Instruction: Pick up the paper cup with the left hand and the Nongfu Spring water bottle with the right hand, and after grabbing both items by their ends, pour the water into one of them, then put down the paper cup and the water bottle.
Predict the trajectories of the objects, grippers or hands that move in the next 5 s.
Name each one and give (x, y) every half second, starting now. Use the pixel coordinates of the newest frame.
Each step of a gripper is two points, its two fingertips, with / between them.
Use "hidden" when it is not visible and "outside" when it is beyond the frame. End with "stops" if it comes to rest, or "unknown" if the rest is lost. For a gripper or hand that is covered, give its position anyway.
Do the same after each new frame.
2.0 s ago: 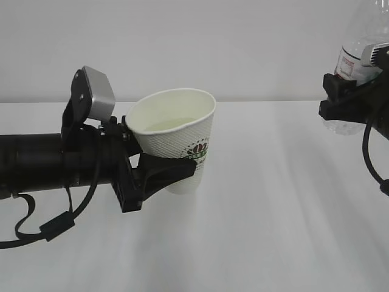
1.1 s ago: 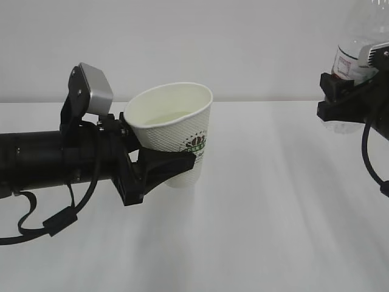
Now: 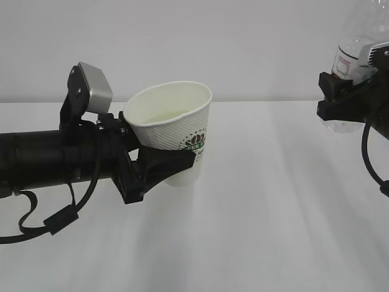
white paper cup: (172, 129) (155, 111) (120, 95) (94, 85) (69, 78) (45, 72) (39, 83) (28, 87) (24, 95) (25, 93) (32, 94)
robot's left gripper: (175, 134)/(190, 155) (158, 116)/(175, 134) (125, 103)/(143, 116) (98, 94)/(118, 105) (66, 84)/(88, 92) (44, 82)/(68, 88) (38, 93)/(62, 96) (26, 100)/(51, 100) (20, 103)/(46, 103) (24, 101)/(48, 100) (30, 110)/(54, 109)

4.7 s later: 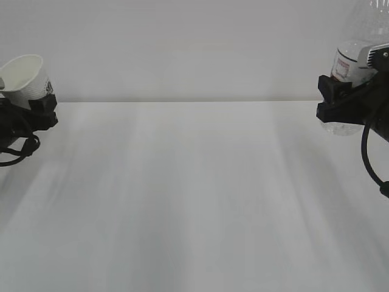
white paper cup: (28, 88) (34, 98) (39, 106) (41, 110) stops
robot's left gripper: (26, 100)/(51, 99) (29, 110)/(53, 109) (36, 117)/(58, 116) (37, 119)/(59, 118) (33, 120)/(64, 119) (29, 120)/(61, 118) (19, 127)/(51, 126) (7, 145)/(39, 143) outside/(24, 119) outside/(13, 102) outside/(13, 102)
robot's right gripper: (323, 84)/(353, 77) (323, 87)/(352, 80) (322, 87)/(352, 80) (322, 87)/(352, 81) (322, 87)/(352, 81) (322, 87)/(352, 82) (322, 87)/(352, 82) (322, 87)/(352, 82) (322, 88)/(351, 83) stops

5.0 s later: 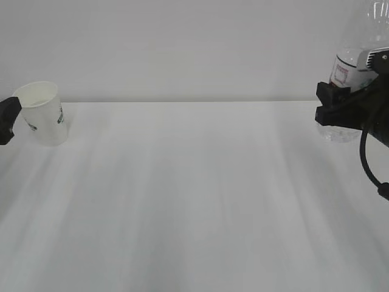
clear water bottle with red label: (355, 68) (346, 82) (333, 90) (317, 92) (308, 94) (302, 97) (305, 99) stops
robot's left gripper: outside/(13, 102) outside/(14, 102) outside/(14, 102) outside/(15, 102) outside/(15, 102) outside/(15, 102) outside/(15, 102) outside/(15, 103) outside/(15, 103) outside/(15, 107) outside/(0, 88)
robot's right gripper: (322, 91)/(351, 86) (311, 109)/(339, 104) (302, 113)/(327, 109) (291, 108)/(315, 104) (282, 114)/(304, 110) (280, 114)/(302, 110) (278, 113)/(307, 108) (282, 118)/(311, 113) (290, 119)/(321, 114) (299, 121)/(333, 117) (314, 108)/(350, 103)

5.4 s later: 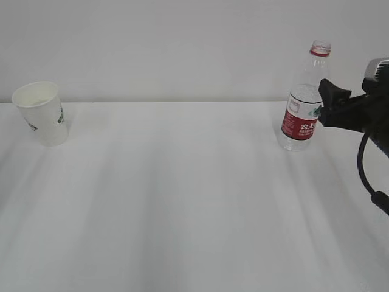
robot's right gripper: (324, 87)/(363, 82) (333, 73)/(373, 67) (345, 58)/(387, 53) (358, 49)/outside (371, 46)/outside (387, 59)/outside outside outside outside outside outside

